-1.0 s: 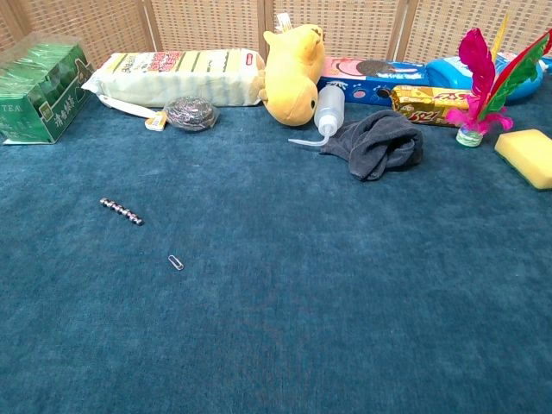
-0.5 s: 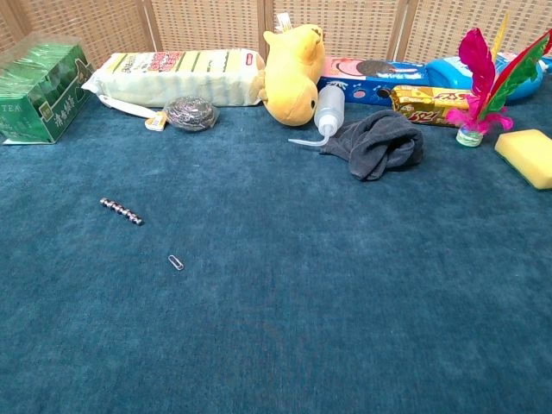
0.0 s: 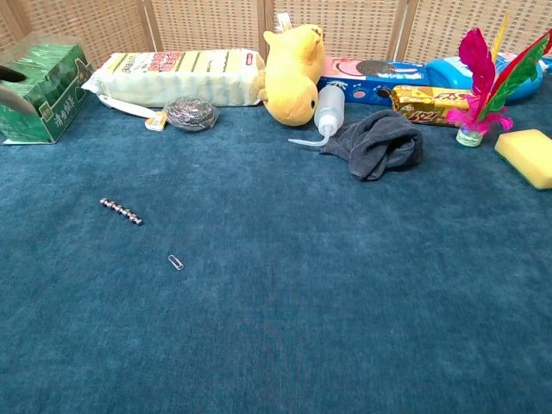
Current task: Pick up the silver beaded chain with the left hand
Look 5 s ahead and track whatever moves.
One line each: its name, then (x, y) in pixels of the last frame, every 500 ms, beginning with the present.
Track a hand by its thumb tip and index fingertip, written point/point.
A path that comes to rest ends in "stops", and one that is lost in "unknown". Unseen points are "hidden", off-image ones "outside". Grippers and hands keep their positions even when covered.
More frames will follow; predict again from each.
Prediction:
silver beaded chain: (122, 211) (122, 211) (122, 211) (122, 211) (122, 211) (122, 211) (122, 211) (122, 210) (122, 210) (117, 205) (112, 195)
left robot hand: (0, 177)/(35, 113) (55, 208)/(96, 164) (104, 221)/(129, 193) (131, 229)/(145, 211) (137, 226)/(150, 212) (135, 225)/(147, 212) (135, 226)/(145, 215) (135, 224)/(143, 215) (134, 223)/(141, 215) (132, 219)/(138, 211) (117, 195)/(122, 186)

